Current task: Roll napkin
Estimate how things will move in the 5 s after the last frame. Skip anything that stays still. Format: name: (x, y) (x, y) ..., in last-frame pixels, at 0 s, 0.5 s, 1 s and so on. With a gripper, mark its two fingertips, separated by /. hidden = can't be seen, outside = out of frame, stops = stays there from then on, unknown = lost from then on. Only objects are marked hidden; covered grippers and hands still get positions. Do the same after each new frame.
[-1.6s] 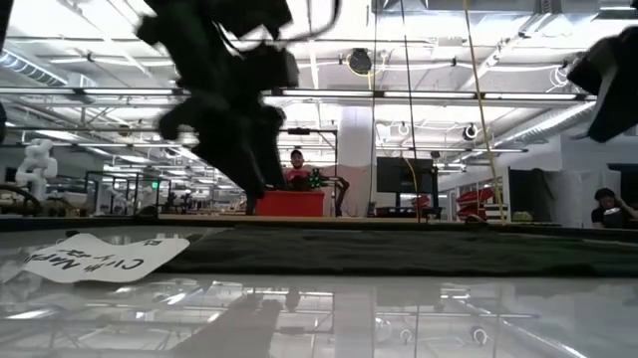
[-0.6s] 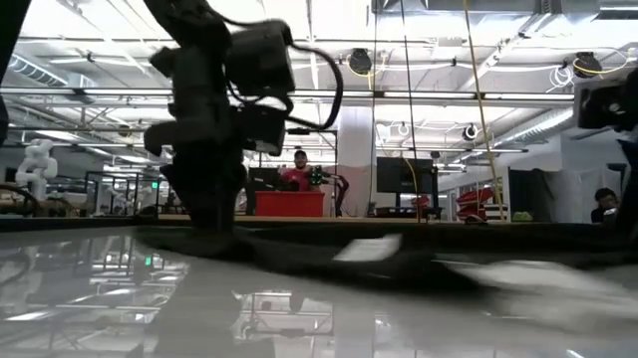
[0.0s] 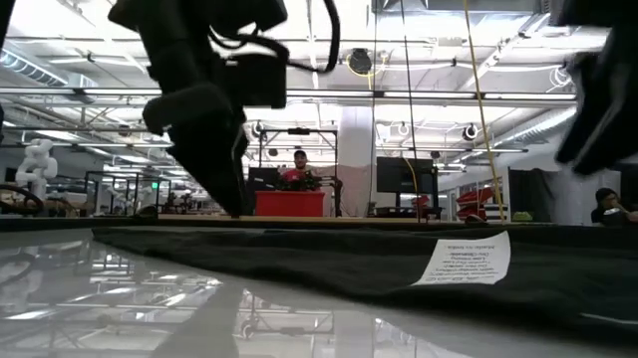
robot's left gripper: (247, 199)/(243, 204) (266, 194)/(226, 186) (279, 248)/(229, 257) (289, 249)/(239, 261) (295, 246)/(250, 259) (306, 241)/(271, 252) (319, 241)/(298, 254) (318, 241)/(295, 256) (329, 236)/(318, 247) (340, 192)/(320, 195) (366, 151)/(335, 147)
robot's right gripper: (575, 172)/(558, 161) outside outside outside outside outside outside outside outside outside outside

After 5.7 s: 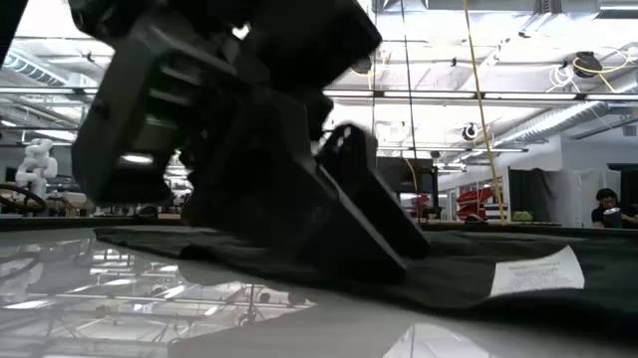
dark cloth napkin: (434, 270) (434, 270) (434, 270) (434, 270) (434, 270) (434, 268) (434, 263) (425, 259) (416, 259) (412, 260) (409, 262)
robot's left gripper: (432, 229)/(408, 248) (438, 245)/(421, 263) (435, 250)/(419, 266) (433, 254)/(417, 268) (433, 255)/(416, 267) (434, 254)/(416, 266) (425, 255)/(414, 276) (424, 255)/(412, 279) (401, 266)/(376, 296) (360, 223)/(326, 243) (355, 226)/(322, 246)
robot's right gripper: outside outside outside outside outside outside outside (618, 61)/(618, 61) (561, 223)/(558, 222) (530, 206)/(483, 193) outside/(557, 104)

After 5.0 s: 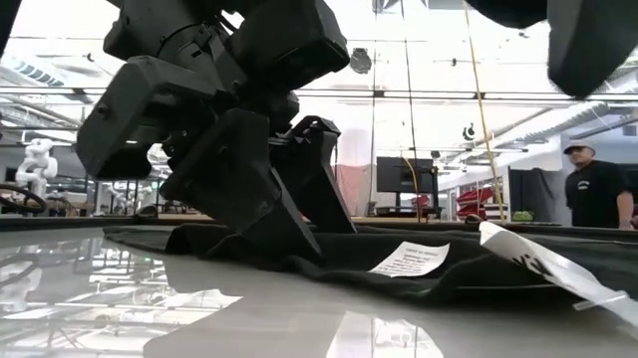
dark cloth napkin: (409, 262) (409, 262) (409, 263) (409, 265) (381, 281) (354, 289) (349, 290) (349, 290) (340, 269) (304, 247) (284, 243)
robot's left gripper: (355, 226)/(322, 246) (348, 229)/(306, 249) (344, 230)/(295, 251) (338, 202)/(281, 216) (287, 222)/(185, 246) (291, 213)/(181, 242) (299, 22)/outside (291, 200)/(68, 192) (227, 298)/(100, 324) (203, 237)/(116, 242) (120, 200)/outside
robot's right gripper: outside/(557, 104) (528, 246)/(484, 235) (541, 258)/(459, 234) outside/(549, 67) outside outside outside (572, 143)/(525, 136) (442, 170)/(426, 158) (463, 193)/(446, 180) (610, 210)/(571, 198)

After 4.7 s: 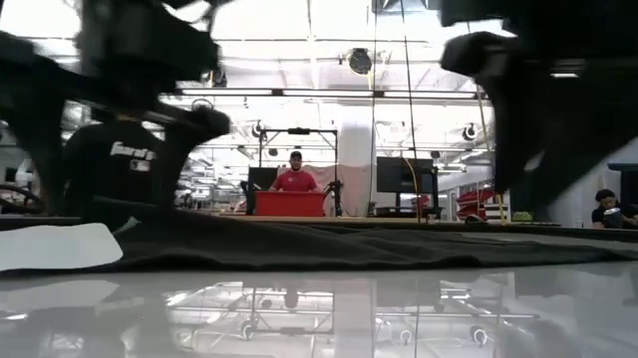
dark cloth napkin: (284, 243) (283, 243) (279, 245) (279, 245) (274, 245) (274, 245) (274, 247) (279, 248) (294, 253) (298, 151) (286, 176)
robot's left gripper: (170, 208)/(72, 206) (91, 171)/outside (94, 207)/outside (140, 212)/(4, 258) (69, 253)/(52, 259) (33, 245)/(32, 245) outside outside outside outside (152, 89)/(152, 89)
robot's right gripper: (529, 208)/(502, 194) (621, 196)/(585, 187) outside outside outside outside/(630, 201) outside outside outside outside (457, 81)/(457, 81)

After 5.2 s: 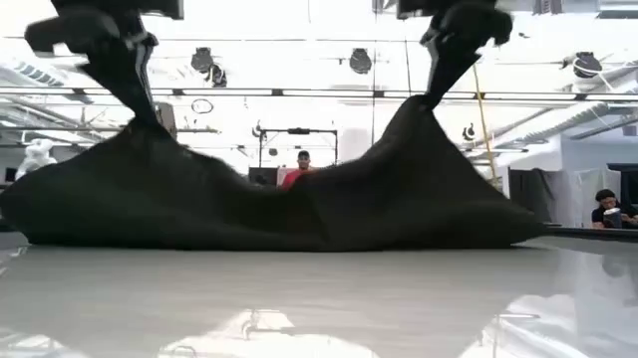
dark cloth napkin: (279, 199) (275, 218) (278, 221) (279, 221) (289, 217) (298, 212) (290, 209) (275, 222) (271, 232) (274, 232) (291, 233)
robot's left gripper: (157, 117)/(157, 117) (161, 177)/(161, 177) (171, 185)/(171, 185) (170, 183)/(170, 183) (175, 171)/(175, 172) (168, 170)/(168, 171) (158, 173)/(158, 174) (151, 176)/(151, 178) (154, 176)/(155, 187) (166, 216)/(162, 224) (188, 213)/(174, 230)
robot's right gripper: (428, 105)/(428, 105) (429, 169)/(429, 169) (426, 186)/(426, 186) (421, 185)/(421, 185) (407, 150)/(407, 150) (396, 155)/(396, 155) (394, 157)/(394, 157) (386, 195)/(386, 194) (385, 182)/(387, 180) (384, 210)/(384, 210) (473, 239)/(470, 241)

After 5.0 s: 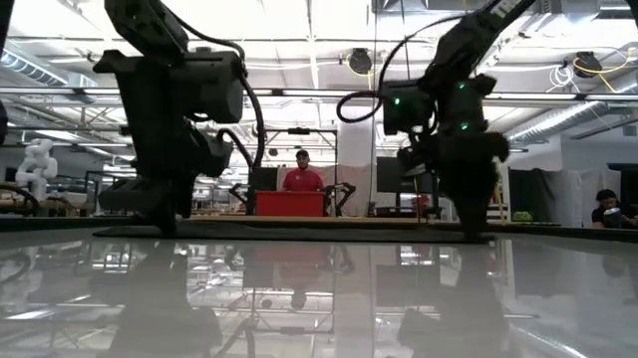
dark cloth napkin: (291, 233) (298, 233) (304, 234) (323, 235) (351, 240) (373, 246) (367, 246) (362, 246) (334, 248) (284, 250) (284, 250)
robot's left gripper: (188, 213)/(174, 230) (217, 195)/(208, 211) (238, 209)/(237, 217) (238, 222)/(234, 232) (254, 219)/(239, 234) (277, 180)/(266, 197) (290, 179)/(270, 185) (303, 225)/(281, 236) (252, 247)/(216, 261) (237, 154)/(191, 158) (160, 175)/(92, 197)
robot's right gripper: (473, 239)/(470, 241) (442, 198)/(436, 204) (412, 195)/(414, 194) (443, 247)/(446, 248) (453, 250)/(457, 257) (408, 172)/(409, 193) (436, 184)/(431, 187) (459, 232)/(455, 233) (440, 248)/(433, 255) (454, 162)/(435, 171) (496, 224)/(439, 210)

